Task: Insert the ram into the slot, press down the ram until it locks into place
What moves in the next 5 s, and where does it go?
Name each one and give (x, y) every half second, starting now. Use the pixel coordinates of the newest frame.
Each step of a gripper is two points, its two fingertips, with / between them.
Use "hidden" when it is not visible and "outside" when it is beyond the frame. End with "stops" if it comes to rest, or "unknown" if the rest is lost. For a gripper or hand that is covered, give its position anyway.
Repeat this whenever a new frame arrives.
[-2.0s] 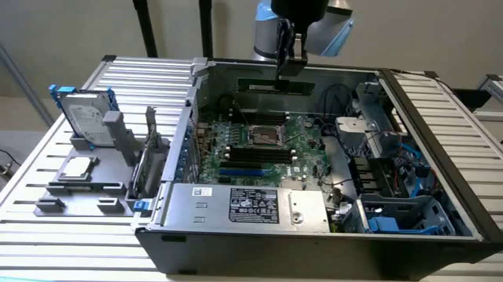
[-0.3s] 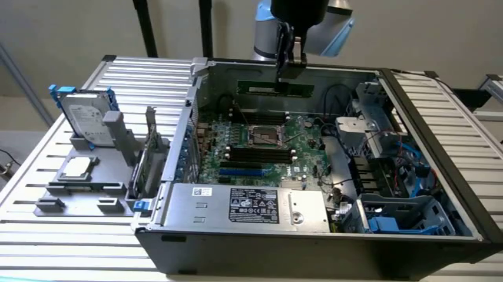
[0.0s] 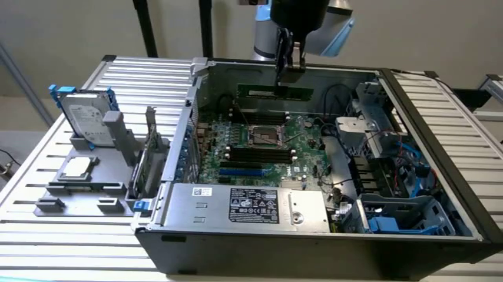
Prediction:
green RAM stick: (275, 92) (273, 97) (271, 101) (268, 105) (266, 109) (266, 112) (265, 117) (265, 121) (264, 125) (264, 128) (264, 132)
robot gripper: (280, 92)/(280, 88) (278, 96)/(278, 92) (275, 100)/(275, 96) (273, 104)/(273, 100) (271, 108)/(271, 104) (271, 112)/(271, 108) (270, 116)/(270, 112) (270, 120)/(270, 116) (269, 124)/(269, 120) (269, 128)/(269, 124) (269, 131)/(269, 127)

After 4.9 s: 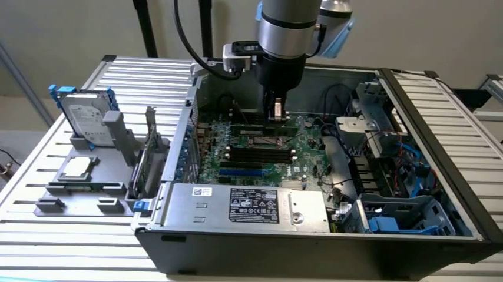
green RAM stick: (264, 132) (264, 132) (264, 132) (264, 132) (264, 135) (264, 137) (264, 140) (263, 144) (263, 145) stops
robot gripper: (269, 131)/(269, 127) (269, 131)/(269, 127) (269, 131)/(269, 127) (269, 131)/(269, 127) (269, 134)/(269, 130) (269, 137)/(269, 133) (268, 140)/(268, 136) (268, 143)/(268, 139) (268, 144)/(268, 140) stops

